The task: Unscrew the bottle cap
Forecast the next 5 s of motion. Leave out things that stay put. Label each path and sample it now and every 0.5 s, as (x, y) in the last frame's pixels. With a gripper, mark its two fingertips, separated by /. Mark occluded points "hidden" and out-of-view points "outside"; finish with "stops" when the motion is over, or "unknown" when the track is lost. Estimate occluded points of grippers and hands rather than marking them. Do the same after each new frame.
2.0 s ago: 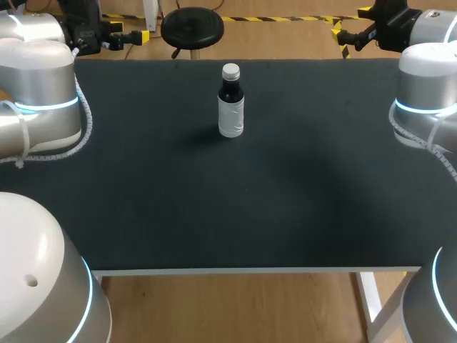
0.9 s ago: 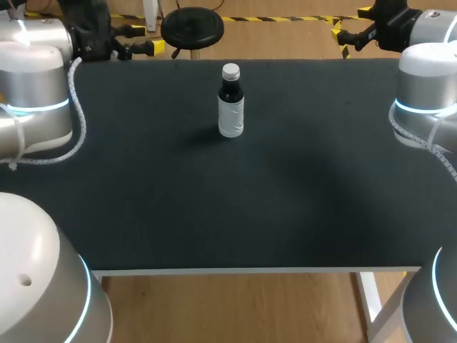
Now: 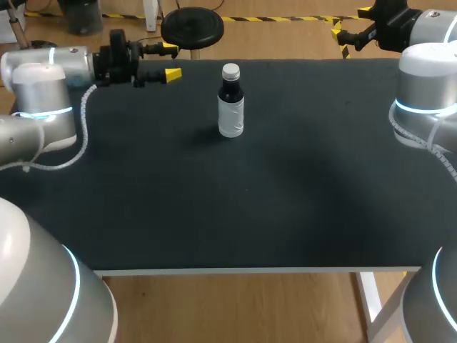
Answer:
dark bottle with white label: (231, 106) (231, 106) (231, 106) (231, 106) (232, 102) (231, 99) (226, 96) (223, 96) stops
white bottle cap: (231, 71) (231, 71) (231, 71) (231, 71) (233, 66) (232, 64) (224, 62) stops
robot's left gripper: (178, 47)/(181, 67) (211, 55)/(210, 75) (234, 62)/(228, 82) (245, 66)/(236, 85) (242, 71)/(237, 81) (241, 69)/(236, 79) (233, 66)/(230, 76) (231, 65)/(228, 74) stops
robot's right gripper: (333, 31)/(356, 12) (333, 31)/(356, 12) (333, 31)/(356, 12) (333, 31)/(356, 12) (333, 31)/(356, 12) (333, 31)/(356, 12) (333, 31)/(356, 12) (333, 31)/(356, 12) (333, 31)/(356, 12) (333, 31)/(356, 12) (303, 31)/(323, 11)

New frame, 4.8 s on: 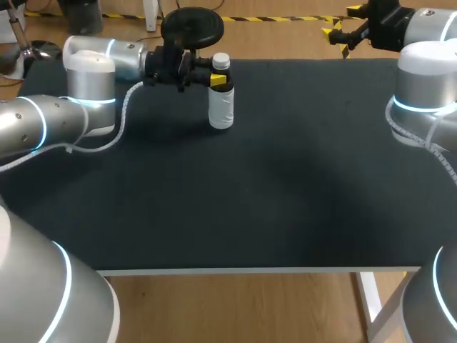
robot's right gripper: (322, 30)/(344, 11) (270, 45)/(290, 26) (231, 65)/(250, 47) (204, 74)/(224, 56) (193, 69)/(215, 53) (200, 60)/(224, 46) (204, 58)/(223, 47) (207, 56)/(217, 50) (211, 58)/(217, 49) (212, 61)/(213, 52) (217, 59)/(213, 50)

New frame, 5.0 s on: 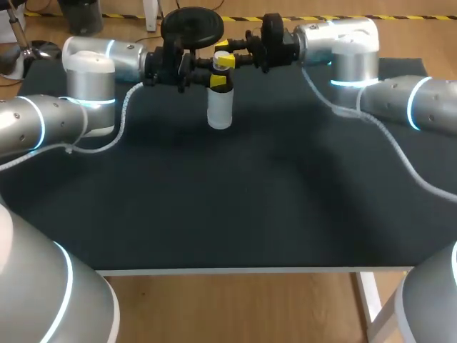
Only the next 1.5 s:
white bottle cap: (222, 59) (249, 36) (271, 61) (292, 86)
robot's right gripper: (217, 59)/(213, 50) (245, 39)/(239, 30) (293, 72)/(289, 64) (293, 96)/(291, 89)

